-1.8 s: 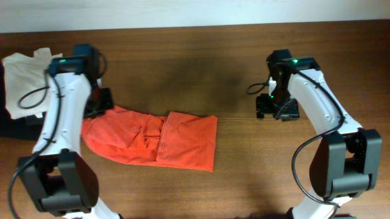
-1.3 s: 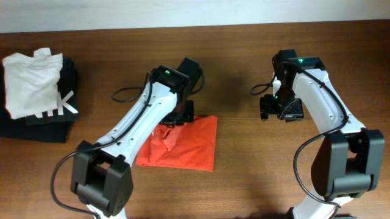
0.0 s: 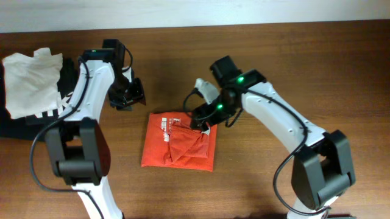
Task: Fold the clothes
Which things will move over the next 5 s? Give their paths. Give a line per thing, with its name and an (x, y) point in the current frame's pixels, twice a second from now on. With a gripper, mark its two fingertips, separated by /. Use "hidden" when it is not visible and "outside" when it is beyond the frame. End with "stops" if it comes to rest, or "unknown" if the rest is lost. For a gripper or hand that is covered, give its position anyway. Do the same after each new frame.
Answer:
red printed T-shirt: (179, 142) (179, 142) (181, 142) (181, 142) (185, 142) (186, 142) (192, 152) (193, 155) (196, 155) (104, 95) (49, 76)
robot's left gripper: (132, 106)/(144, 102) (143, 119)/(156, 115) (145, 123)/(157, 119) (145, 122)/(158, 119) (145, 122)/(157, 119) (158, 108)/(171, 107) (151, 155)/(165, 154) (161, 115)/(180, 115) (189, 136)/(189, 136) (89, 71)/(90, 70) (9, 57)/(10, 56)
robot's right gripper: (192, 127)/(208, 119) (183, 138)/(189, 134) (225, 146)/(235, 142) (192, 140)/(197, 138) (226, 154)/(237, 150) (215, 155)/(222, 153) (223, 142)/(233, 139) (243, 119)/(259, 117) (246, 121)/(263, 119) (267, 116)/(284, 116) (267, 116)/(284, 116)

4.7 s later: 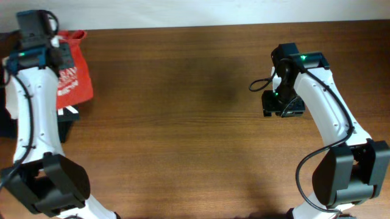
red printed T-shirt: (67, 71) (37, 80) (30, 80) stops
robot's left gripper: (53, 58)/(54, 58) outside/(15, 62) (48, 62)/(75, 50) (119, 108)/(149, 107) (96, 140)/(132, 139) (89, 150)/(127, 149) (89, 150)/(127, 150) (89, 150)/(127, 150) (89, 150)/(127, 150) (94, 149)/(129, 147) (101, 140)/(133, 140)
robot's right gripper: (267, 116)/(284, 116) (267, 116)/(284, 116) (256, 113)/(286, 113) (251, 128)/(280, 129) (276, 144)/(311, 139) (282, 148)/(318, 143) (273, 136)/(306, 130) (265, 136)/(297, 130) stops

